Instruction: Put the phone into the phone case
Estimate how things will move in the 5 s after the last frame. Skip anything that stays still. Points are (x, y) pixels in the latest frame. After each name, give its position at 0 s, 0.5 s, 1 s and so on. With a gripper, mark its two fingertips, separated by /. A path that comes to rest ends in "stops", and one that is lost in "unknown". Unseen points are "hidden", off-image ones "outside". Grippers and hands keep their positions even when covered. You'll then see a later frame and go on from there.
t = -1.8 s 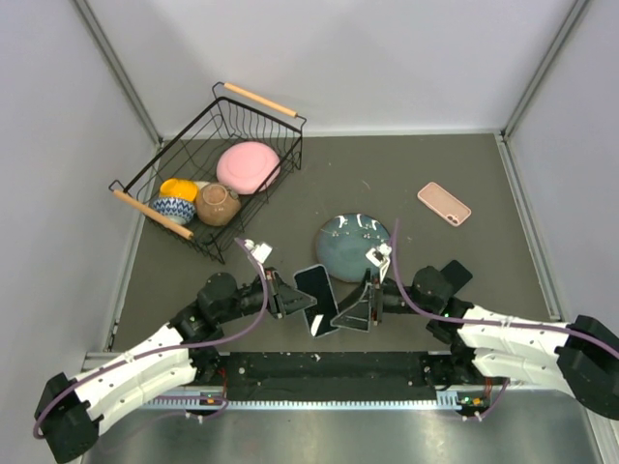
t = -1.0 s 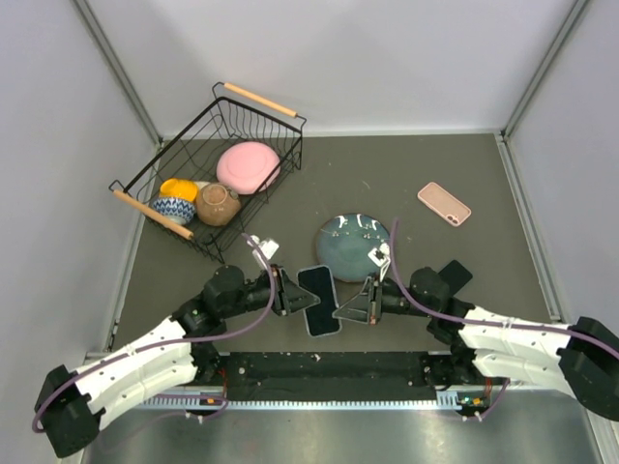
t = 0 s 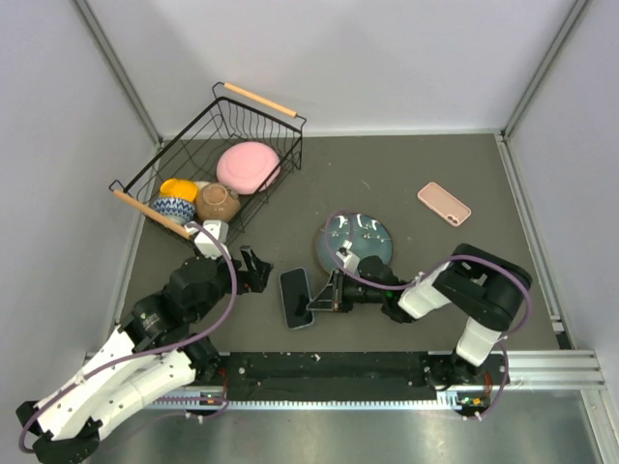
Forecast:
pink phone case: (444, 204) (444, 204) (444, 204) (444, 204) (444, 204) (444, 204) (443, 204) (439, 202) (439, 193) (395, 248) (362, 314)
robot's left gripper: (241, 262)/(270, 264) (233, 265)/(264, 266) (265, 271)/(269, 271) (291, 280)/(291, 280) (288, 283)/(288, 283) (287, 284)/(287, 284) (276, 260)/(291, 261) (257, 256)/(281, 259) (254, 257)/(277, 261) (249, 259)/(272, 263) (237, 260)/(260, 263)
robot's right gripper: (308, 307)/(308, 307) (308, 309)/(315, 310) (324, 283)/(330, 283) (412, 214)/(431, 221) (443, 205)/(461, 214) (455, 204)/(469, 213) (459, 212)/(470, 221) (466, 214)/(466, 214) (476, 190)/(476, 190) (384, 229)/(384, 229) (355, 283)/(355, 283)

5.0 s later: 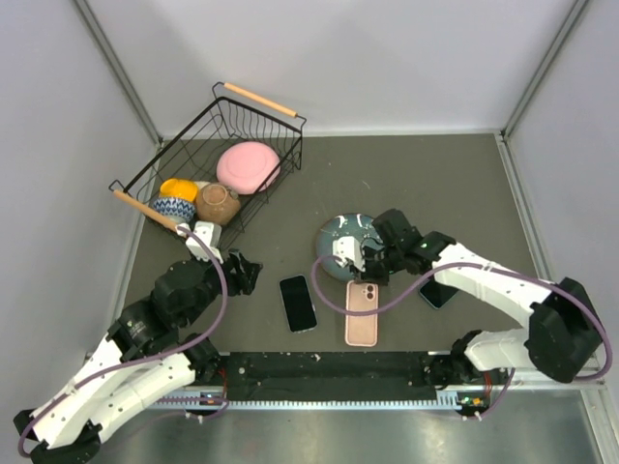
robot's right gripper: (355, 282)/(355, 282) (357, 291)/(357, 291) (356, 254)/(370, 236) (415, 232)/(447, 237) (440, 256)/(468, 276) (448, 250)/(476, 264) (436, 252)/(461, 233) (446, 289)/(467, 264) (449, 301)/(470, 275) (444, 309)/(463, 281) (438, 286)/(455, 258)

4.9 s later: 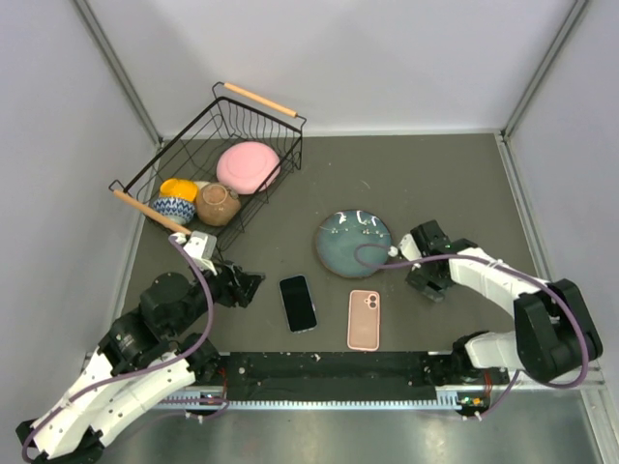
black phone with teal edge: (448, 279) (448, 261) (449, 252) (449, 250) (449, 250) (449, 249) (449, 249) (449, 249) (447, 243) (441, 233) (425, 258)
robot's right gripper: (441, 293)/(458, 265) (424, 253)/(443, 228) (420, 256)/(441, 235) (427, 253)/(446, 232) (430, 248)/(450, 227) (437, 251)/(455, 231) (436, 255)/(454, 235) (436, 255)/(454, 237) (436, 242)/(453, 233) (430, 233)/(450, 233) (417, 255)/(438, 259)

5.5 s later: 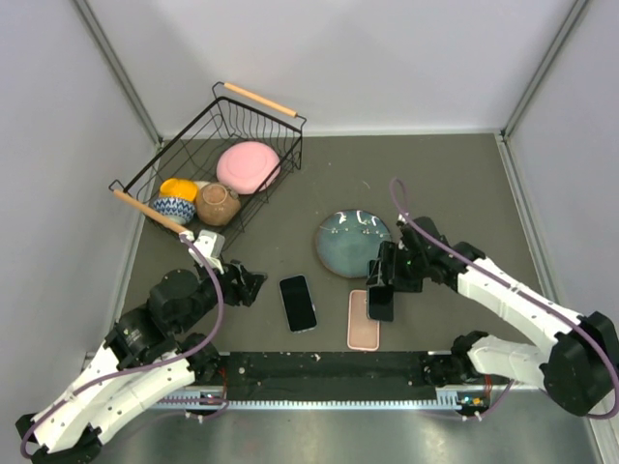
black phone with teal edge: (381, 292) (367, 306) (366, 312) (366, 314) (364, 316) (364, 316) (364, 316) (364, 316) (364, 316) (356, 310) (355, 309)
robot's left gripper: (243, 268)/(265, 274) (242, 267)/(264, 274) (241, 267)/(263, 274) (241, 267)/(263, 274) (241, 267)/(263, 274) (241, 267)/(262, 274) (241, 267)/(262, 274) (241, 267)/(263, 274) (242, 268)/(265, 273) (264, 274)/(284, 276) (300, 279)/(318, 280)
robot's right gripper: (370, 286)/(390, 289) (355, 299)/(377, 303) (355, 303)/(377, 308) (356, 307)/(378, 310) (352, 310)/(375, 312) (351, 308)/(378, 310) (348, 306)/(382, 306) (352, 314)/(378, 313) (351, 315)/(376, 312) (344, 310)/(367, 306) (341, 307)/(362, 303)

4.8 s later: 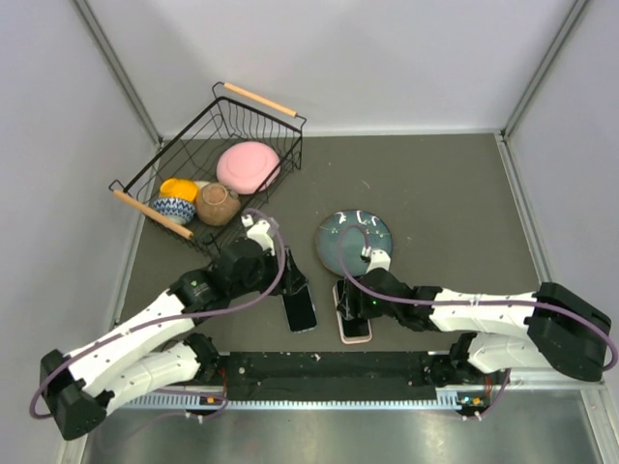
pink phone case: (352, 312) (356, 315) (360, 318) (362, 318) (363, 318) (364, 318) (365, 320) (367, 325) (369, 328) (371, 330) (368, 325)
black phone with teal edge: (353, 308) (357, 310) (360, 313) (362, 313) (364, 313) (365, 313) (365, 315) (368, 320) stops
robot's left gripper: (287, 278)/(306, 279) (312, 282)/(328, 281) (331, 287)/(346, 285) (348, 297)/(354, 296) (353, 295)/(357, 295) (355, 295)/(358, 295) (355, 296)/(359, 297) (357, 302)/(362, 303) (357, 304)/(362, 305) (361, 307)/(365, 308) (358, 304)/(361, 304)
robot's right gripper: (340, 307)/(362, 303) (345, 309)/(365, 305) (350, 311)/(369, 308) (350, 311)/(369, 308) (356, 307)/(380, 305) (380, 275)/(394, 277) (367, 275)/(379, 275) (368, 285)/(380, 285) (369, 285)/(385, 285) (366, 290)/(384, 289) (370, 284)/(393, 282)

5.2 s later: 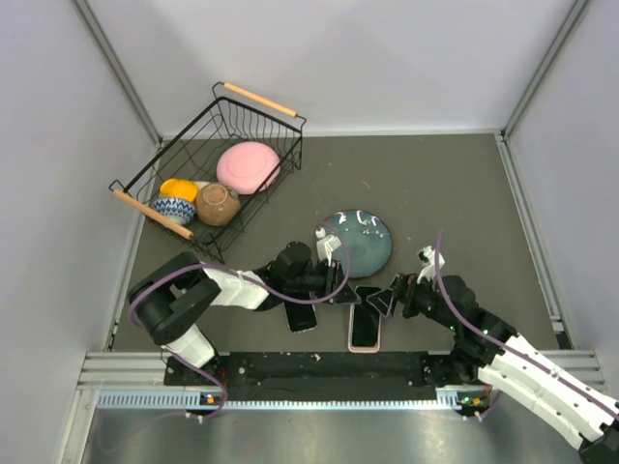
pink phone case: (366, 321) (357, 313) (356, 311) (355, 309) (355, 309) (349, 305) (349, 295) (349, 292) (346, 288) (346, 296) (340, 310)
black phone with teal edge: (367, 316) (358, 309) (357, 307) (357, 306) (357, 306) (350, 303) (349, 293) (349, 290) (346, 286) (347, 294) (341, 307)
robot's left gripper: (356, 297)/(359, 298) (348, 290)/(350, 291) (349, 288)/(351, 289) (348, 287)/(350, 288) (348, 286)/(351, 287) (342, 283)/(346, 285) (346, 273)/(348, 276) (346, 274)/(348, 277) (348, 272)/(348, 276) (350, 281)/(350, 285) (347, 293)/(348, 296)
robot's right gripper: (369, 297)/(390, 293) (359, 305)/(373, 297) (358, 308)/(375, 303) (356, 304)/(371, 299) (354, 310)/(367, 306) (354, 302)/(356, 301) (358, 290)/(359, 289) (357, 287)/(358, 285) (354, 285)/(355, 283) (354, 293)/(355, 291) (350, 289)/(361, 269)

